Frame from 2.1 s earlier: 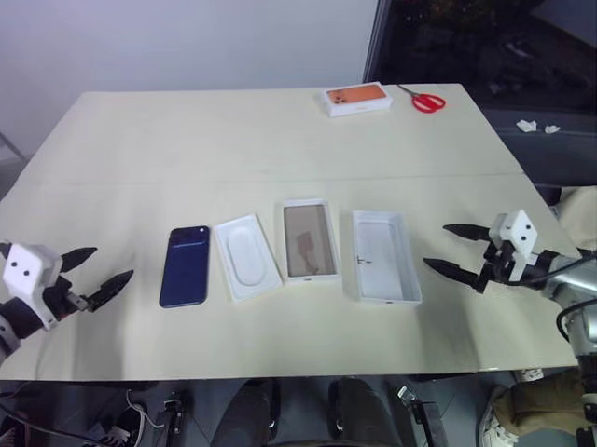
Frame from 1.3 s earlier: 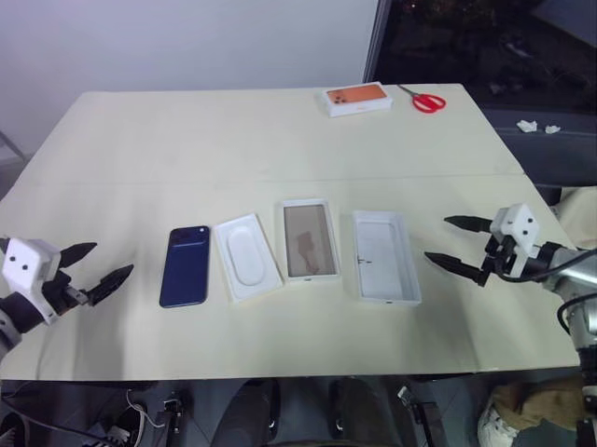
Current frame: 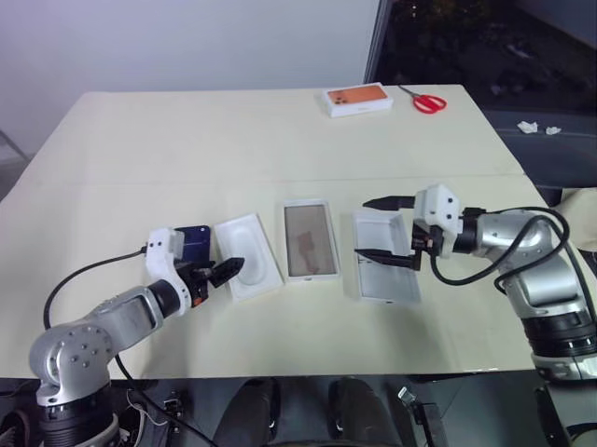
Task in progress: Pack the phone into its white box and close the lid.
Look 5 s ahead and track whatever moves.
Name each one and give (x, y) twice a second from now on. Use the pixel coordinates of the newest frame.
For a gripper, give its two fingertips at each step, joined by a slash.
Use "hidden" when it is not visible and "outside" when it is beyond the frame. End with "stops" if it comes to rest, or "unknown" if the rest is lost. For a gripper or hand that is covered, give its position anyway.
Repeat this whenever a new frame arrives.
white insert tray: (248, 257) (248, 257) (244, 254) (258, 240) (296, 220) (309, 232) (308, 234) (309, 234) (305, 234) (310, 238) (309, 238)
left gripper: (241, 260)/(245, 259) (248, 254)/(253, 249) (234, 253)/(238, 249) (239, 243)/(242, 240) (278, 223)/(281, 219) (291, 228)/(296, 223) (270, 220)/(279, 218) (209, 216)/(240, 233) (207, 220)/(240, 240) (208, 218)/(241, 238) (208, 212)/(241, 233)
right gripper: (362, 205)/(354, 250) (363, 203)/(353, 247) (365, 202)/(354, 246) (365, 205)/(355, 249) (364, 211)/(355, 255) (364, 207)/(353, 249) (346, 195)/(334, 230) (300, 217)/(301, 220) (302, 234)/(303, 237) (308, 245)/(309, 248) (301, 233)/(302, 235)

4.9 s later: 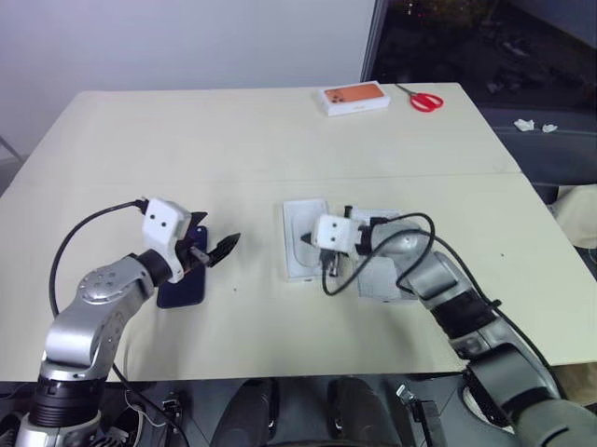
dark blue phone: (184, 266) (184, 266) (184, 266) (184, 266) (185, 267) (186, 267) (189, 266) (193, 261) (196, 261) (198, 262) (202, 262)
left gripper: (208, 212)/(241, 233) (208, 212)/(242, 233) (206, 214)/(239, 234) (205, 215)/(237, 235) (192, 226)/(219, 238) (186, 244)/(203, 245) (185, 258)/(194, 250) (196, 260)/(205, 250) (201, 262)/(208, 255) (204, 263)/(210, 257) (207, 263)/(212, 256)
right gripper: (300, 237)/(301, 239) (306, 217)/(307, 220) (300, 226)/(301, 229) (295, 235)/(296, 238) (273, 239)/(274, 242) (237, 248)/(238, 252) (211, 255)/(212, 260) (214, 255)/(214, 260) (218, 254)/(218, 259) (220, 253)/(220, 257) (222, 246)/(222, 251)

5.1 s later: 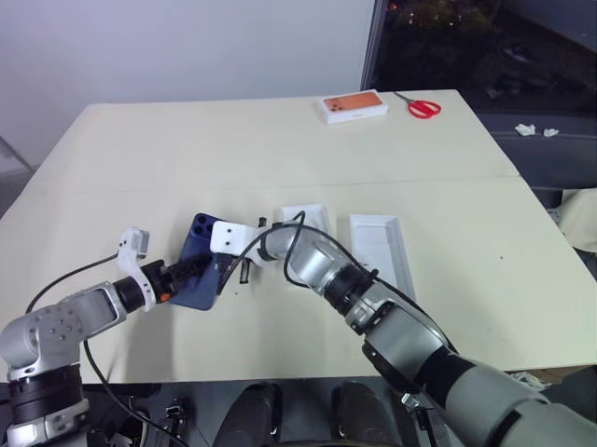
dark blue phone: (203, 262) (202, 260) (198, 263) (194, 267) (190, 271) (190, 275) (190, 276) (191, 277) (187, 266) (191, 266) (193, 264)
white insert tray: (309, 243) (309, 243) (307, 243) (300, 243) (296, 243) (295, 243) (298, 243) stops
white box base: (309, 245) (309, 245) (307, 245) (300, 245) (296, 245) (295, 245) (298, 244) stops
white box lid with blue phone picture: (382, 259) (382, 259) (381, 259) (374, 258) (370, 257) (370, 257) (372, 257) (375, 257) (375, 257) (380, 257) (382, 257)
left gripper: (207, 263)/(213, 256) (205, 262)/(211, 255) (202, 261)/(207, 254) (204, 260)/(210, 252) (194, 270)/(200, 263) (185, 281)/(190, 274) (184, 282)/(188, 275) (183, 283)/(187, 277) (177, 274)/(181, 268) (181, 273)/(185, 267) (184, 272)/(188, 265)
right gripper: (223, 245)/(223, 250) (223, 245)/(223, 249) (221, 247)/(221, 252) (220, 248)/(220, 253) (219, 248)/(219, 253) (225, 246)/(225, 251) (235, 239)/(235, 242) (245, 231)/(245, 234) (281, 252)/(279, 258) (294, 267)/(294, 279) (297, 273)/(298, 289)

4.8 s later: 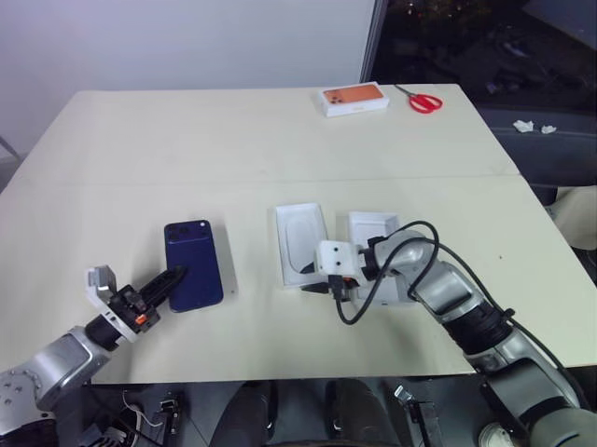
dark blue phone: (193, 265) (193, 263) (195, 260) (201, 250) (233, 248) (256, 248) (263, 250) (265, 251) (274, 251) (307, 250) (319, 250)
white insert tray: (303, 243) (298, 245) (277, 250) (264, 251) (262, 250) (262, 250) (262, 250) (265, 251) (274, 251) (308, 250) (320, 250)
white box base: (303, 245) (298, 247) (277, 252) (264, 253) (262, 253) (262, 253) (262, 253) (266, 253) (274, 253) (308, 252) (320, 252)
white box lid with blue phone picture: (382, 257) (382, 257) (382, 257) (382, 257) (382, 257) (382, 257) (382, 257) (383, 257) (385, 258) (404, 258) (408, 257)
left gripper: (184, 273)/(188, 266) (185, 270)/(188, 263) (185, 267)/(189, 260) (193, 257)/(197, 251) (225, 255)/(229, 249) (242, 248)/(248, 237) (238, 246)/(246, 235) (233, 247)/(241, 239) (245, 255)/(249, 249) (279, 255)/(282, 251) (279, 254)/(282, 251)
right gripper: (299, 272)/(300, 289) (293, 274)/(293, 290) (270, 280)/(270, 297) (259, 270)/(256, 306) (304, 233)/(298, 270) (316, 224)/(308, 261) (314, 224)/(306, 261) (310, 228)/(303, 258) (306, 240)/(303, 251) (333, 245)/(332, 248) (345, 248)/(344, 251)

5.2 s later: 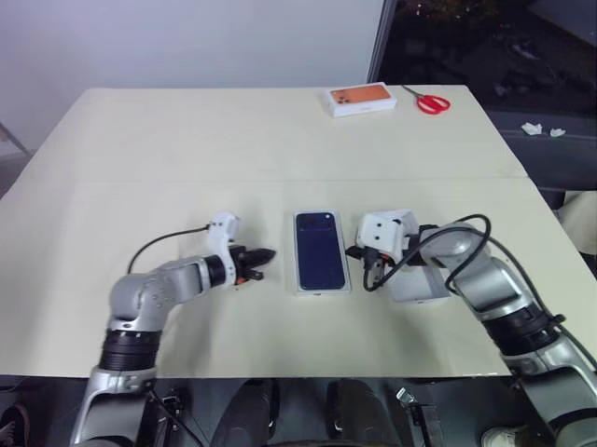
white box lid with blue phone picture: (407, 256) (409, 258) (409, 258) (403, 257) (385, 241) (366, 191) (293, 202) (268, 222) (268, 228) (278, 238) (293, 246)
left gripper: (273, 254)/(277, 251) (199, 234)/(216, 242) (194, 215)/(219, 241) (213, 225)/(235, 255) (217, 224)/(240, 255) (216, 220)/(241, 250) (211, 212)/(236, 239) (210, 213)/(237, 238) (223, 218)/(250, 243) (244, 224)/(269, 250) (264, 231)/(284, 251)
right gripper: (346, 250)/(345, 252) (374, 216)/(362, 244) (375, 237)/(367, 263) (365, 244)/(361, 269) (363, 234)/(370, 255) (355, 176)/(347, 201) (294, 208)/(285, 201) (272, 223)/(260, 210) (280, 215)/(267, 202) (301, 202)/(291, 194) (342, 202)/(336, 197)

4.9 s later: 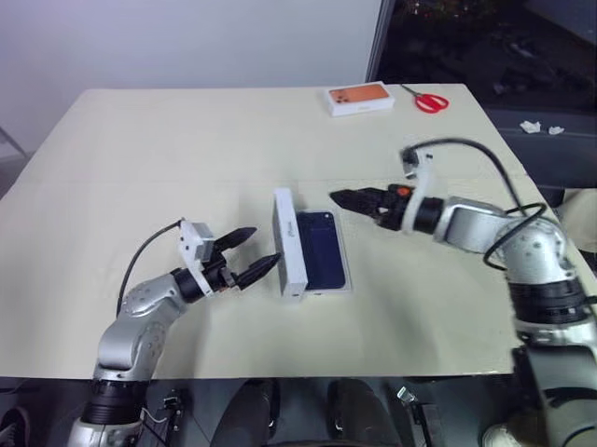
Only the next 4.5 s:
white box lid with blue phone picture: (289, 244) (308, 254) (304, 255) (307, 255) (320, 248) (326, 248) (326, 248) (323, 251) stops
left gripper: (257, 228)/(282, 253) (288, 240)/(292, 243) (259, 252)/(262, 254) (277, 264)/(280, 267) (288, 253)/(291, 256) (294, 248)/(297, 251) (287, 223)/(291, 224) (312, 226)/(315, 229) (311, 271)/(314, 274) (267, 233)/(279, 246)
right gripper: (337, 200)/(329, 194) (364, 209)/(362, 210) (351, 223)/(349, 225) (332, 239)/(330, 241) (344, 237)/(342, 238) (351, 239)/(349, 241) (365, 213)/(363, 215) (340, 223)/(340, 225) (346, 277)/(344, 278) (349, 230)/(341, 245)

